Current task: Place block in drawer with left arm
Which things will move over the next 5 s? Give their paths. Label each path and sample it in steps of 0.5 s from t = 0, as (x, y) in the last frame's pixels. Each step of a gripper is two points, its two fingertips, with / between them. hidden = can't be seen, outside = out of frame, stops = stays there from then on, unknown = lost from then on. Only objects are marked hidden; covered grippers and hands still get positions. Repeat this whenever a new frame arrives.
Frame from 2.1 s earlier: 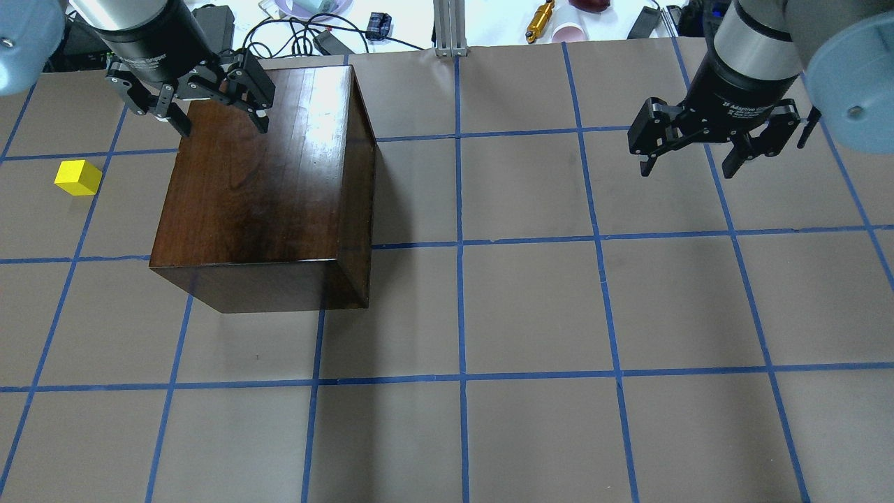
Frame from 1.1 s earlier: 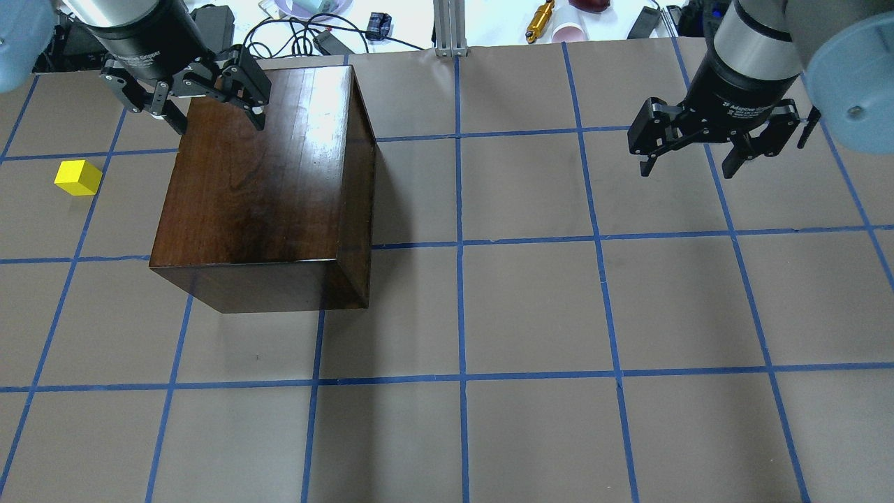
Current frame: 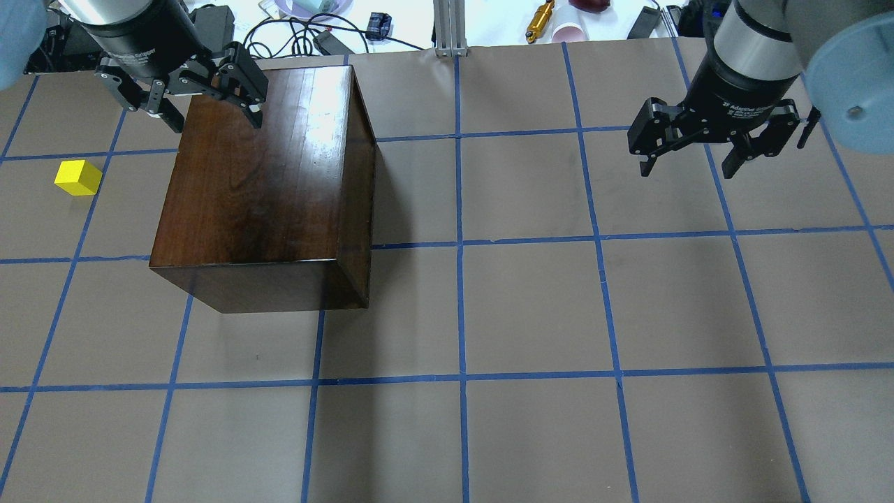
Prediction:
robot's left gripper: (185, 126)/(258, 122) (176, 125)/(249, 120) (159, 143)/(227, 138) (138, 148)/(198, 145) (105, 159)/(160, 156) (94, 164)/(143, 158) (111, 169)/(153, 159) (132, 178)/(170, 165) (142, 183)/(178, 170) (150, 189)/(185, 175) (155, 194)/(190, 180)

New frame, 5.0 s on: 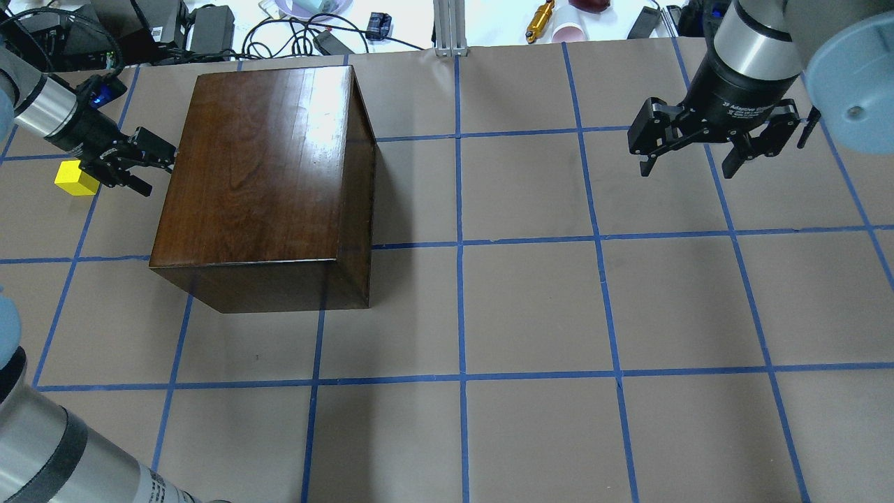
wooden drawer with dark front: hidden hidden (235, 189) (229, 189) (217, 190) (206, 190) (193, 192) (181, 193) (172, 193) stops
robot's left gripper: (155, 194)/(189, 180) (159, 200)/(193, 185) (157, 198)/(190, 185) (148, 197)/(181, 186) (129, 200)/(164, 189) (107, 204)/(144, 196) (96, 205)/(134, 197) (80, 205)/(120, 198) (67, 206)/(109, 200) (62, 204)/(105, 197) (44, 195)/(91, 188)

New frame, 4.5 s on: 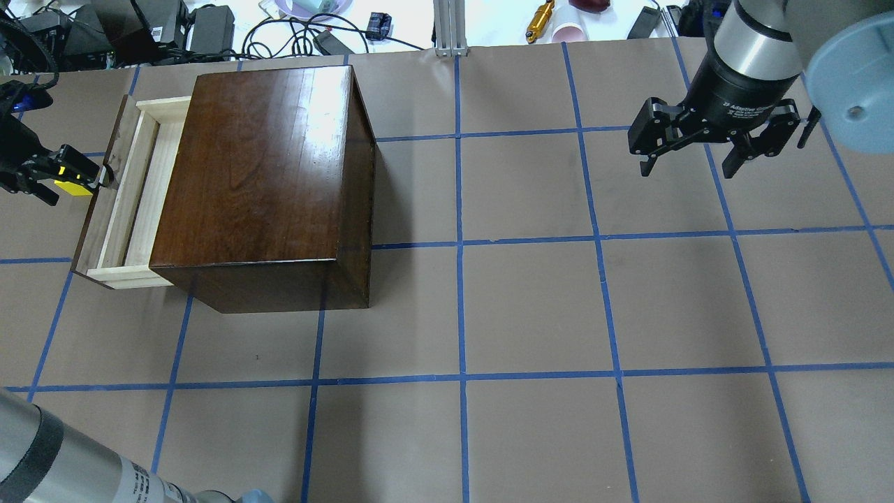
robot's left gripper: (60, 203)/(104, 197) (42, 194)/(89, 187) outside/(46, 172) outside/(44, 165) outside/(43, 150) (5, 148)/(50, 148) (20, 152)/(63, 152) (37, 160)/(78, 159) (55, 170)/(93, 169) (64, 178)/(102, 176) (75, 182)/(101, 181)

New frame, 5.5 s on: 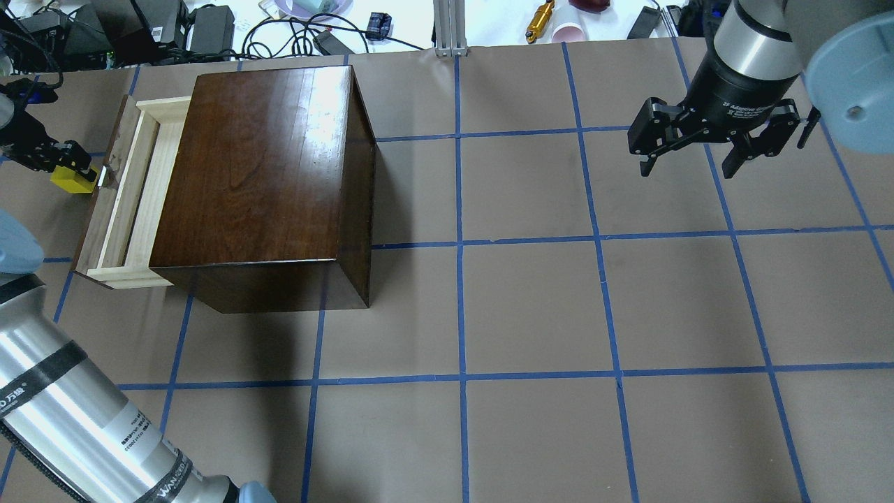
yellow block: (73, 177) (44, 161) (19, 147) (38, 145) (76, 155) (124, 171) (141, 180) (147, 185) (152, 188) stops
robot's left gripper: (73, 180)/(95, 179) (43, 163)/(67, 162) (10, 147)/(37, 146) (27, 148)/(55, 146) (81, 152)/(112, 148) (126, 176)/(156, 172) (143, 190)/(173, 186) (124, 183)/(172, 177) (105, 175)/(159, 168) (72, 171)/(133, 163) (37, 172)/(106, 163)

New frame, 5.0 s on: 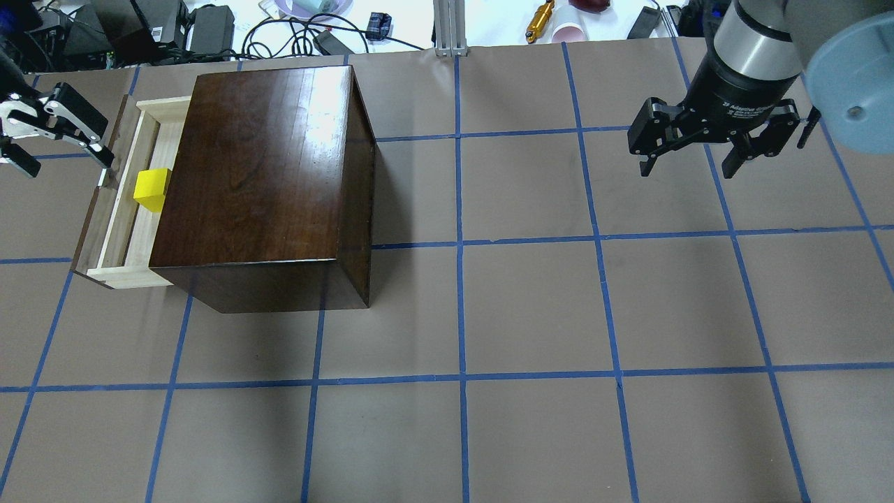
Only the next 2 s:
robot's left gripper: (38, 172)/(107, 163) (72, 177)/(145, 171) (141, 175)/(215, 170) (182, 169)/(257, 164) (189, 159)/(262, 155)

